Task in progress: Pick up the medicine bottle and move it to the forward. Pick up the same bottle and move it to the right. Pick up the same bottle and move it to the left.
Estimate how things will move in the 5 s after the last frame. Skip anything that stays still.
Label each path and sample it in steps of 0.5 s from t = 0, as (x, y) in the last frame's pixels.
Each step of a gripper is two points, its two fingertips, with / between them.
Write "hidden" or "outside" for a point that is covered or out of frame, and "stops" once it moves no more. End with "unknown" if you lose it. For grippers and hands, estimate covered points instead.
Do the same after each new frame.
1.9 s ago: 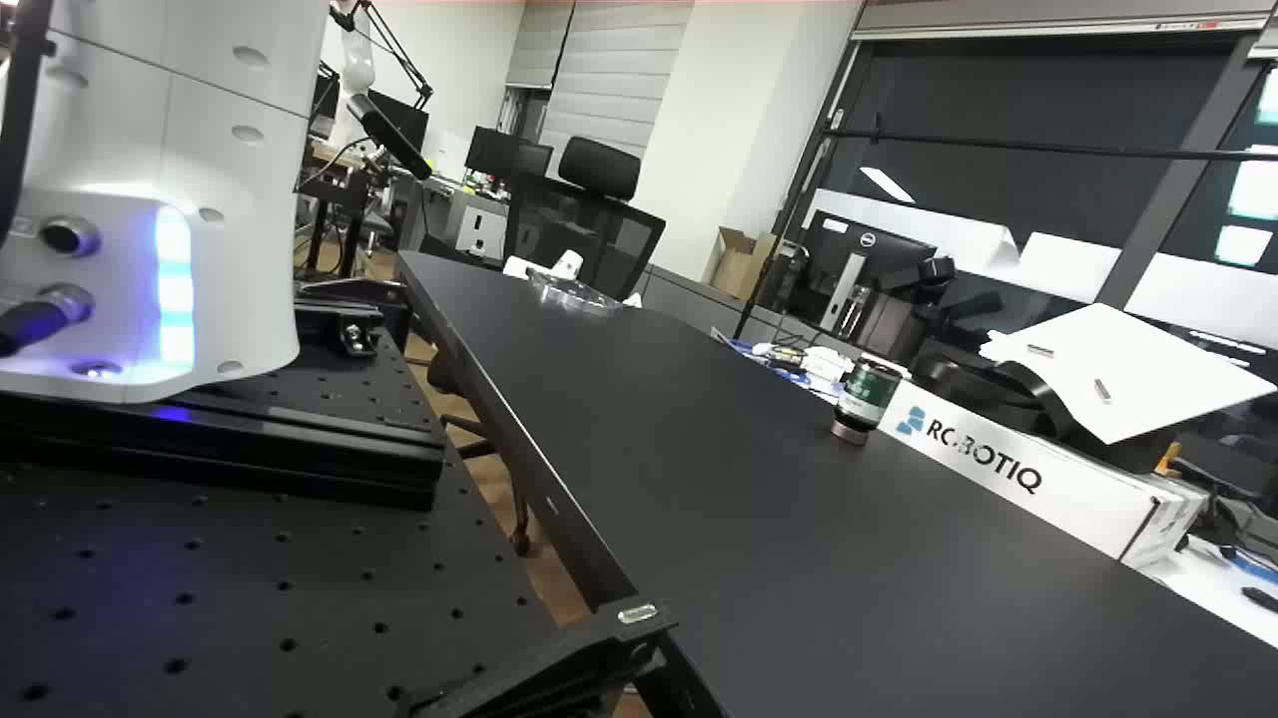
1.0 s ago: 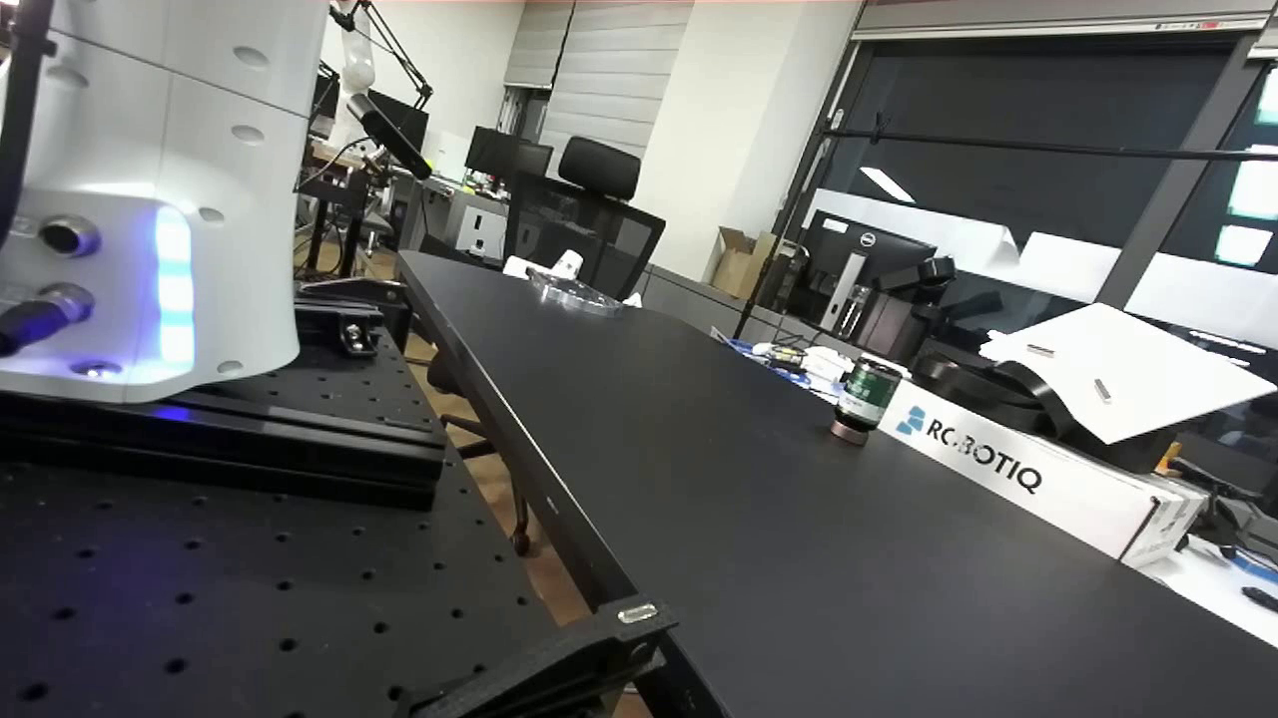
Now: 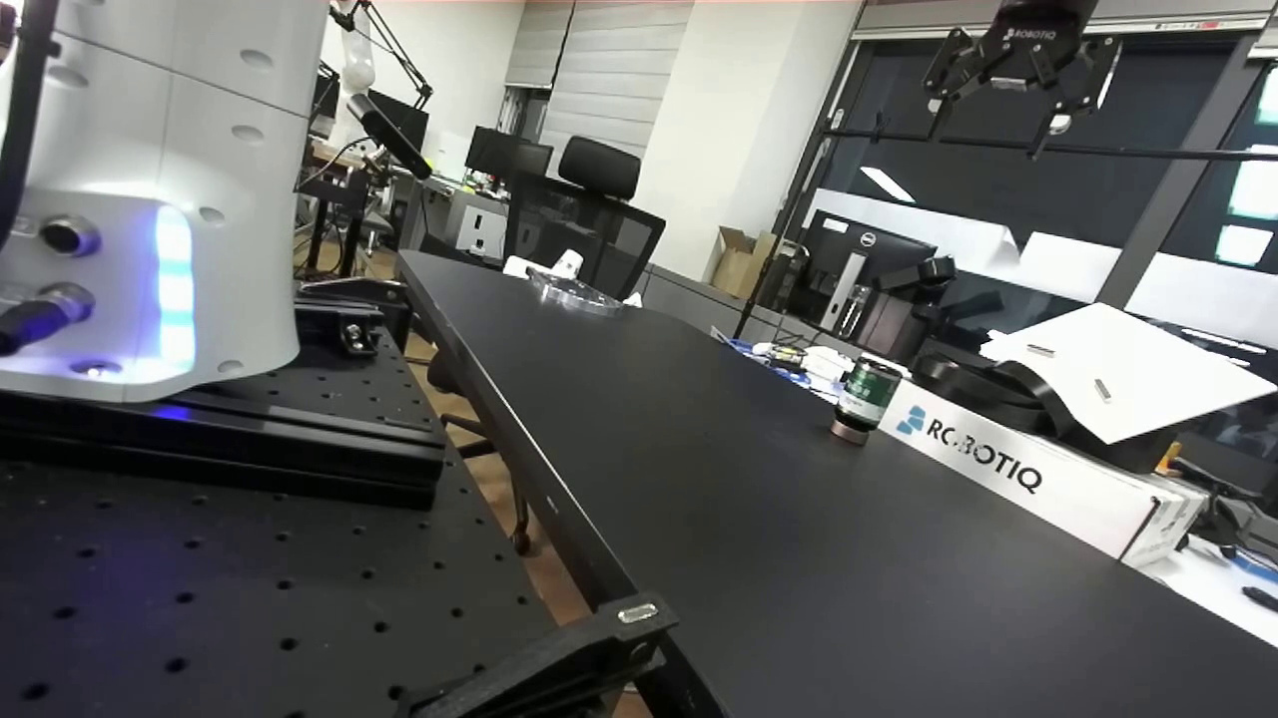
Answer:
green-labelled medicine bottle: (863, 401) (863, 401) (863, 401) (863, 401) (863, 401) (863, 401) (863, 401) (865, 390) (870, 371) (874, 353) (861, 325)
gripper: (1027, 158)/(937, 144) (1034, 167)/(948, 152) (1016, 184)/(936, 169) (989, 244)/(919, 227) (972, 307)/(905, 287) (937, 341)/(876, 317) (915, 367)/(856, 340) (912, 379)/(854, 353) (901, 386)/(859, 367) (908, 346)/(862, 326) (908, 302)/(853, 285)

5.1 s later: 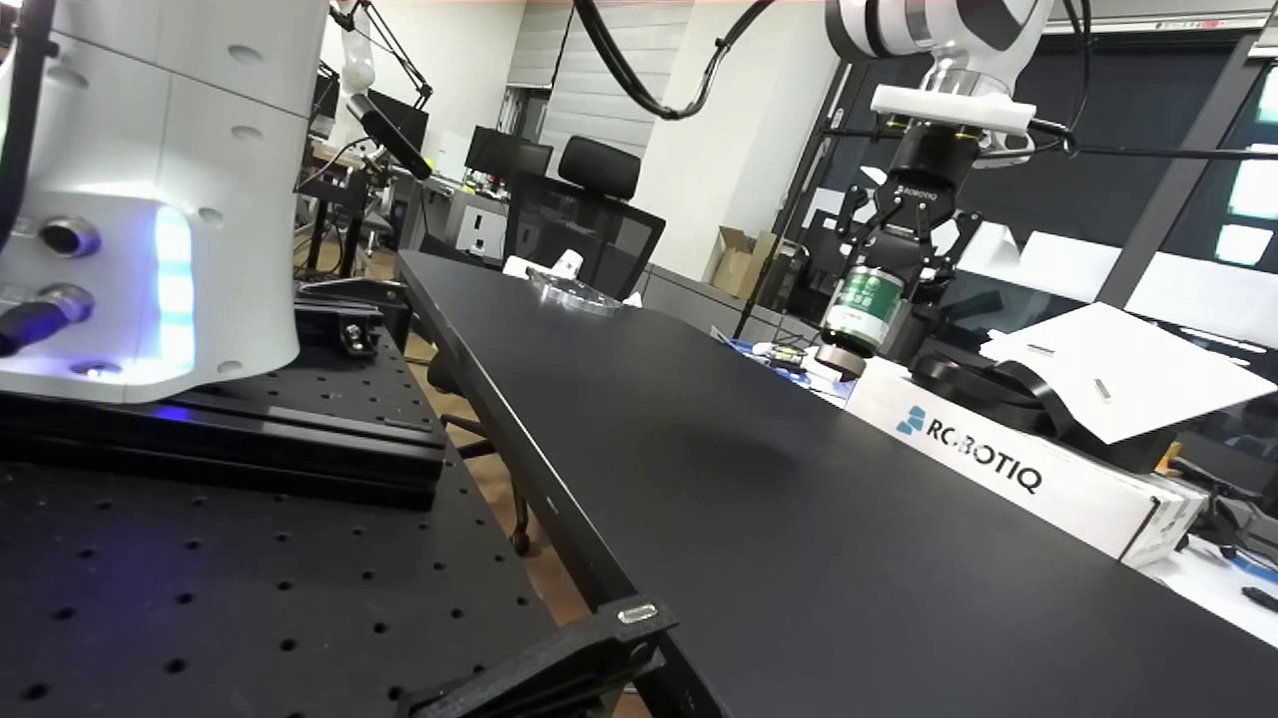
green-labelled medicine bottle: (859, 321) (763, 336) (722, 355) (695, 369) (695, 369) (695, 369) (695, 369) (695, 369) (695, 369) (695, 369) (723, 360)
gripper: (902, 298)/(847, 281) (808, 314)/(756, 293) (748, 335)/(699, 313) (743, 343)/(688, 319) (772, 259)/(701, 229) (776, 235)/(703, 205) (776, 235)/(703, 205) (785, 262)/(712, 233) (780, 314)/(706, 285) (759, 343)/(687, 313) (746, 353)/(693, 332)

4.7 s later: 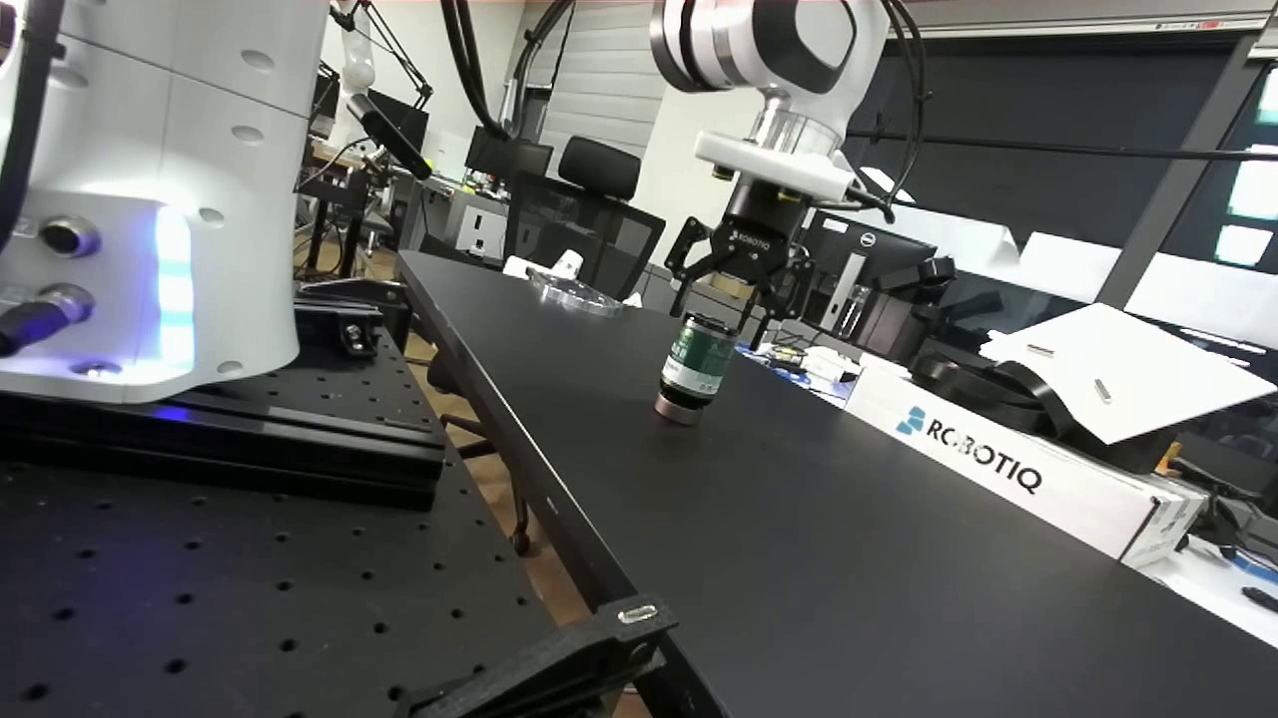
green-labelled medicine bottle: (695, 369) (737, 355) (795, 342) (960, 360) (1034, 441) (1025, 548) (1013, 597) stops
gripper: (753, 348)/(681, 318) (751, 350)/(699, 332) (835, 316)/(776, 298) (1044, 315)/(941, 294) (1153, 404)/(1006, 360) (1138, 529)/(990, 465) (1141, 579)/(960, 494) (1227, 394)/(1013, 331) outside/(1037, 285) outside/(1026, 404) (1224, 566)/(995, 473)

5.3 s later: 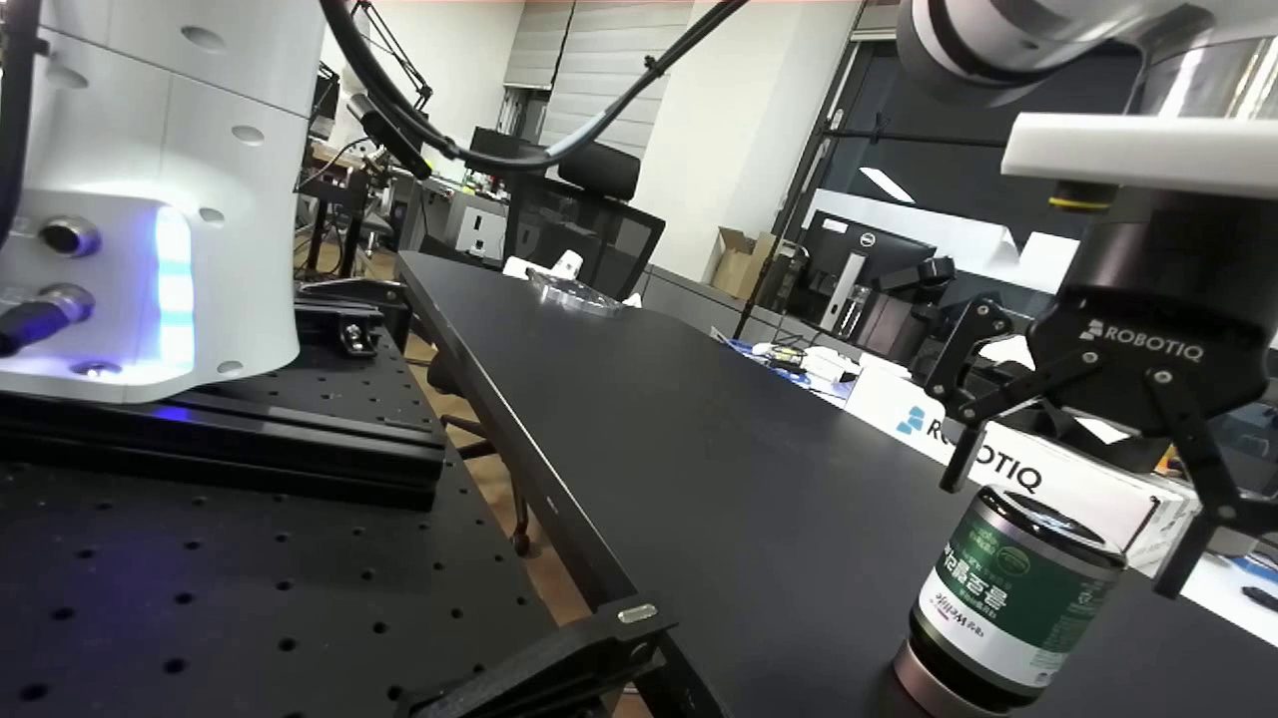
green-labelled medicine bottle: (1010, 602) (995, 569) (975, 380) (843, 305) (745, 275) (692, 266) (650, 264) (627, 263) (613, 256) (603, 252) (599, 251)
gripper: (1162, 581)/(962, 491) (1094, 567)/(957, 496) (1061, 347)/(965, 323) (875, 277)/(821, 264) (753, 250)/(713, 240) (705, 239)/(670, 230) (674, 251)/(641, 243) (649, 249)/(618, 242) (634, 235)/(603, 230) (627, 234)/(596, 228) (620, 235)/(590, 227)

